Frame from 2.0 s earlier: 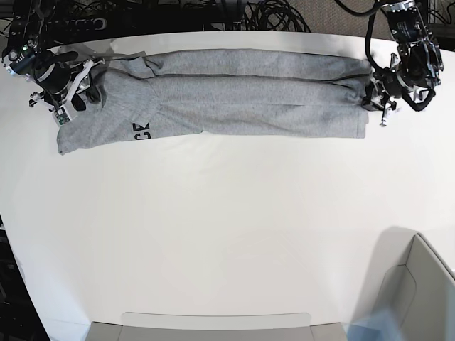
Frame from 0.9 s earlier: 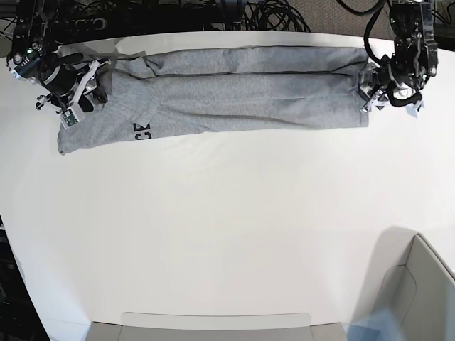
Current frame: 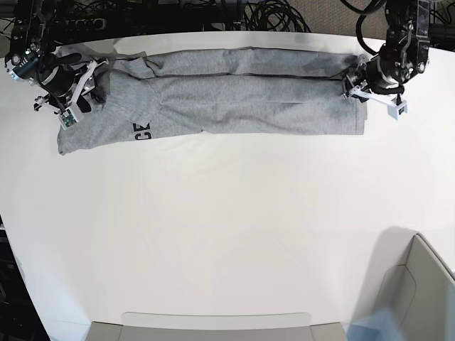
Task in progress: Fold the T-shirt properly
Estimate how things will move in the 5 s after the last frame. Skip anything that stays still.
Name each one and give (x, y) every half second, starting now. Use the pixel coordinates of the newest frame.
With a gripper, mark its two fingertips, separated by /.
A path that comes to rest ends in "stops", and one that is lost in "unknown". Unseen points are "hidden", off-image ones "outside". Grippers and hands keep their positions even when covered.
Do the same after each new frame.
grey printed T-shirt: (205, 94) (214, 98) (223, 102) (224, 105) (206, 103) (195, 102) stops
robot's left gripper: (347, 71)/(335, 76) (335, 90)/(332, 91) (368, 101)/(366, 102) (376, 121)/(373, 121) (315, 101)/(312, 101) (254, 100)/(251, 99) (232, 100)/(229, 99) (219, 108)/(213, 106) (255, 117)/(255, 117) (186, 108)/(186, 108) (195, 110)/(195, 110)
robot's right gripper: (98, 103)/(86, 110) (96, 105)/(84, 111) (95, 110)/(83, 116) (96, 111)/(84, 117) (100, 110)/(87, 116) (100, 110)/(87, 116) (100, 110)/(88, 116) (99, 112)/(87, 118) (101, 115)/(89, 121) (90, 129)/(77, 133) (79, 110)/(70, 110)

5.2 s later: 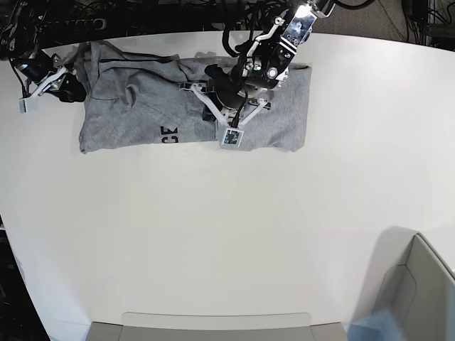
grey printed T-shirt: (192, 102) (195, 102) (212, 109) (184, 126) (168, 139) (189, 135) (200, 129) stops
robot's left gripper: (198, 109)/(198, 109) (198, 109)/(197, 109) (196, 111)/(196, 111) (212, 110)/(212, 110) (244, 107)/(244, 107) (243, 105)/(242, 105) (243, 105)/(242, 105) (255, 115)/(254, 115) (218, 115)/(217, 115) (186, 107)/(186, 106) (245, 113)/(245, 113)
robot's right gripper: (81, 100)/(73, 100) (113, 103)/(105, 103) (144, 114)/(142, 115) (79, 143)/(77, 143) (104, 173)/(101, 175) (179, 159)/(177, 161) (211, 133)/(204, 146) (234, 147)/(223, 168) (88, 189)/(85, 190) (74, 154)/(74, 155) (97, 167)/(97, 167)

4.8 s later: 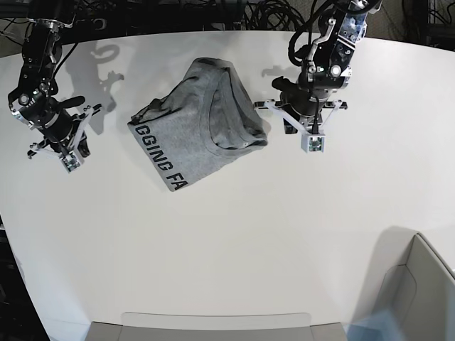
grey printed T-shirt: (199, 127) (199, 127) (208, 142) (240, 146) (251, 155) (295, 194) (296, 194) (325, 183) (373, 163) stops
robot's left gripper: (270, 121)/(269, 121) (180, 84)/(180, 84) (230, 111)/(229, 111) (279, 192)/(279, 192) (207, 102)/(207, 102) (259, 149)/(259, 149) (290, 206)/(289, 206) (353, 172)/(353, 172) (359, 203)/(358, 203) (344, 114)/(344, 114) outside
robot's right gripper: (81, 155)/(81, 155) (131, 179)/(131, 179) (161, 134)/(160, 134) (154, 132)/(154, 132) (80, 152)/(80, 152) (82, 149)/(82, 149) (85, 136)/(85, 136) (85, 139)/(85, 139) (90, 163)/(90, 163) (90, 102)/(90, 102) outside

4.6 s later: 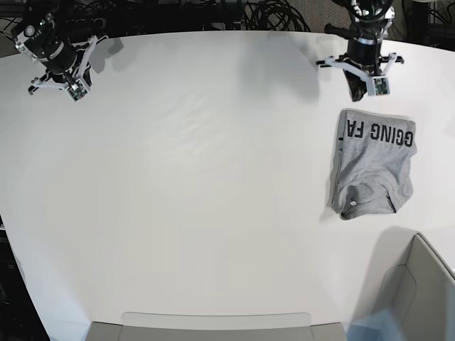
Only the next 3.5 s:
robot's left gripper: (341, 87)/(341, 87) outside outside outside outside outside outside (298, 10)/(298, 10)
robot's right gripper: (81, 85)/(81, 85) outside outside outside outside outside outside outside

